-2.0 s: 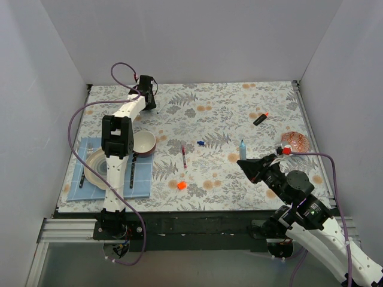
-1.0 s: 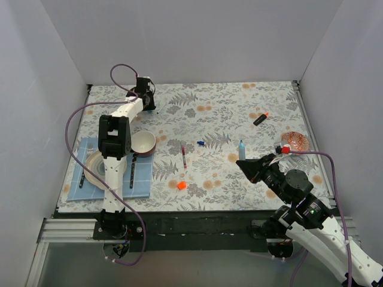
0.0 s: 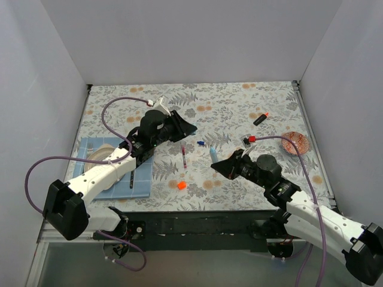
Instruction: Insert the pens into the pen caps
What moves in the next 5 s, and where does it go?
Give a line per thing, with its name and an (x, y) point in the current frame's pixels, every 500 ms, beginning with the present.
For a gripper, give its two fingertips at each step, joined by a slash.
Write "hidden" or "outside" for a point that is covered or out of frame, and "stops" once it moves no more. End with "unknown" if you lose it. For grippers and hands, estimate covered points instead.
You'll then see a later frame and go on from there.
light blue highlighter pen: (214, 156) (206, 156) (208, 153) (208, 152) (209, 150) (213, 141) (219, 150) (220, 166) (221, 168) (218, 163) (210, 156)
light blue pen cap: (193, 131) (203, 132) (208, 135) (207, 138) (208, 138) (212, 131) (217, 138) (216, 154) (218, 157) hidden hidden
robot's left gripper: (192, 128)/(195, 127) (202, 130)/(205, 128) (206, 133)/(209, 131) (205, 140)/(209, 139) (205, 140)/(208, 139) (213, 143)/(222, 143) (217, 155)/(228, 163) (217, 149)/(226, 162) (225, 153)/(226, 156) (229, 145)/(229, 148) (217, 141)/(217, 145)
robot's right gripper: (212, 164)/(213, 164) (205, 164)/(206, 164) (207, 161)/(207, 161) (207, 160)/(207, 160) (206, 157)/(207, 157) (211, 151)/(212, 150) (216, 157)/(217, 156) (217, 174)/(217, 173) (218, 180)/(218, 179) (215, 170)/(214, 168) (207, 163)/(207, 162)

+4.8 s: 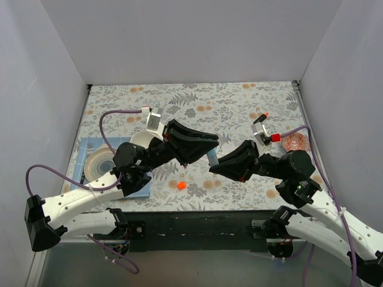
light blue highlighter pen: (212, 156) (205, 156) (203, 157) (208, 160) (213, 163) (204, 161) (197, 163) (191, 164) stops
light blue pen cap: hidden hidden hidden hidden (214, 150) (204, 149) (197, 152) (192, 154) stops
robot's left gripper: (221, 142)/(221, 145) (214, 142)/(214, 146) (212, 142)/(212, 145) (228, 149)/(229, 152) (227, 141)/(229, 143) (208, 134)/(212, 134) (196, 152)/(200, 151) (190, 148)/(201, 145) (181, 122)/(202, 121) (160, 142)/(182, 147) (159, 138)/(180, 143)
robot's right gripper: (210, 164)/(210, 163) (202, 164)/(202, 162) (201, 165)/(201, 164) (213, 171)/(214, 170) (220, 171)/(222, 166) (236, 181)/(244, 169) (233, 182)/(241, 172) (232, 182)/(240, 172) (233, 153)/(250, 156) (251, 123)/(264, 132) (253, 116)/(263, 125)

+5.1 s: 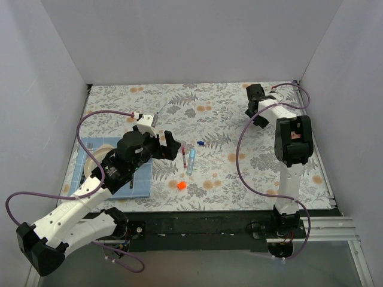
black highlighter with orange tip: hidden hidden hidden (245, 163) (238, 159) (236, 159) (231, 164) (228, 162) (227, 164) stops
robot's left gripper: (159, 138)/(180, 143) (158, 138)/(179, 142) (163, 139)/(183, 142) (193, 149)/(208, 148) (216, 153)/(228, 152) (231, 151)/(240, 151) (235, 158)/(237, 158) (234, 155)/(234, 156) (233, 158)/(233, 159) (235, 157)/(235, 159) (211, 129)/(223, 129)
robot's right gripper: (254, 117)/(264, 125) (259, 119)/(266, 124) (260, 128)/(263, 129) (244, 162)/(247, 163) (236, 160)/(239, 160) (235, 158)/(238, 158) (228, 165)/(233, 164) (225, 172)/(225, 169) (225, 171)/(225, 169) (224, 172)/(224, 172) (225, 173)/(225, 173)

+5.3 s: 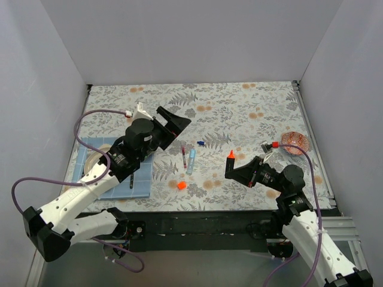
black highlighter with orange tip: (230, 165) (231, 165) (233, 164) (234, 163) (235, 162) (236, 162) stops
robot's left gripper: (178, 133)/(190, 119) (163, 156)/(178, 156) (184, 168)/(193, 179) (178, 178)/(185, 188) (181, 184)/(183, 188) (180, 186)/(180, 192) (185, 182)/(184, 187) (190, 170)/(184, 191) (165, 134)/(185, 148) (166, 155)/(183, 143) (173, 187)/(188, 179)
robot's right gripper: (226, 172)/(226, 172) (227, 173)/(227, 173) (229, 173)/(229, 173) (230, 172)/(230, 172) (231, 171)/(231, 171) (232, 170)/(232, 170) stops

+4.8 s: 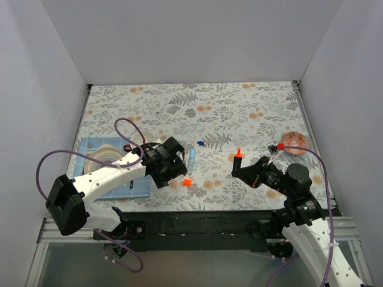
black highlighter with orange tip: (238, 162) (239, 162) (241, 162) (241, 163) (241, 163) (242, 161) (243, 161) (243, 161) (244, 161) (246, 160) (254, 154)
robot's left gripper: (168, 183)/(183, 174) (178, 186)/(193, 178) (179, 185)/(193, 178) (180, 185)/(190, 179) (181, 182)/(189, 178) (178, 173)/(189, 167) (182, 172)/(194, 167) (185, 183)/(197, 183) (185, 183)/(196, 184) (187, 183)/(193, 185) (194, 165)/(197, 171)
robot's right gripper: (233, 171)/(233, 171) (235, 171)/(235, 171) (236, 170)/(236, 170) (237, 170)/(237, 170) (237, 170)/(237, 170) (238, 169)/(238, 169) (238, 169)/(238, 169) (238, 169)/(238, 169) (240, 169)/(240, 169) (241, 168)/(241, 168) (248, 162)/(248, 162)

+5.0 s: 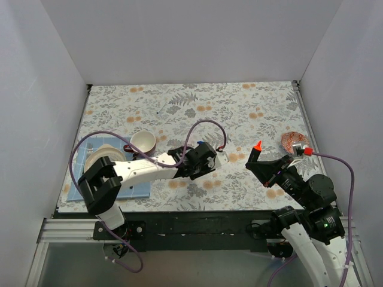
robot's left gripper: (194, 165)/(197, 171) (171, 145)/(172, 152) (170, 155)/(170, 161) (171, 155)/(171, 164) (170, 128)/(181, 147) (169, 140)/(185, 144) (164, 156)/(177, 156) (162, 163)/(174, 164) (164, 162)/(174, 163) (168, 162)/(172, 162) (167, 162)/(175, 163)

